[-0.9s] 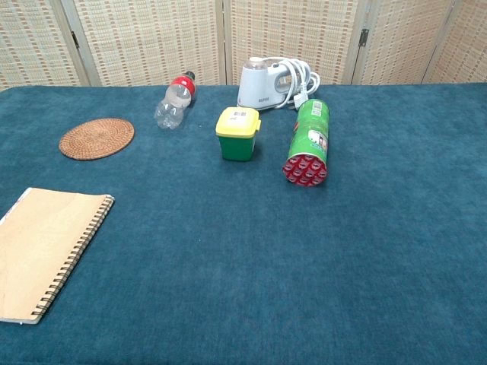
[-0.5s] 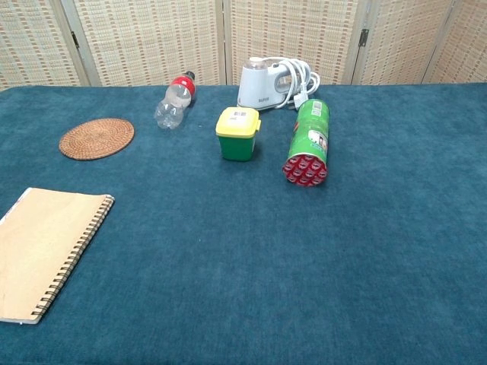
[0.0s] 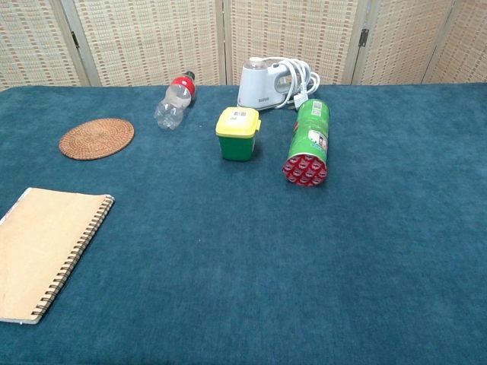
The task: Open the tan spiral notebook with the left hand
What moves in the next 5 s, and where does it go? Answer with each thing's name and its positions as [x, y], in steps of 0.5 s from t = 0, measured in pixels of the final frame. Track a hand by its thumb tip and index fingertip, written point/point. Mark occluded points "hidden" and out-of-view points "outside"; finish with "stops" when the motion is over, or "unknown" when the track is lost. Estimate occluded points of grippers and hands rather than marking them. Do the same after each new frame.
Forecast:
tan spiral notebook: [32, 252] [32, 252] [32, 252] [32, 252] [42, 253] [67, 254] [88, 255] [106, 248] [119, 239] [118, 232] [88, 218]
left robot hand: outside outside outside [0, 236]/[33, 164] [2, 245]/[48, 173] [22, 243]/[68, 171] [43, 246]/[86, 177] [62, 241]/[109, 178] [78, 229]/[134, 180] [84, 212]/[131, 192] [60, 187]/[95, 170]

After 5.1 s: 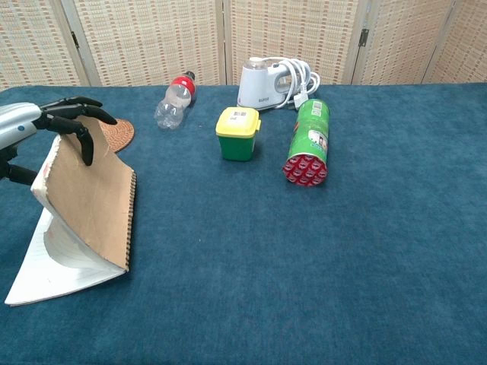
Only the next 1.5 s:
tan spiral notebook: [81, 215] [119, 228] [161, 237] [161, 244]
left robot hand: [55, 182]/[88, 165] [128, 187]/[154, 180] [206, 181]/[250, 121] [122, 148]/[152, 86]

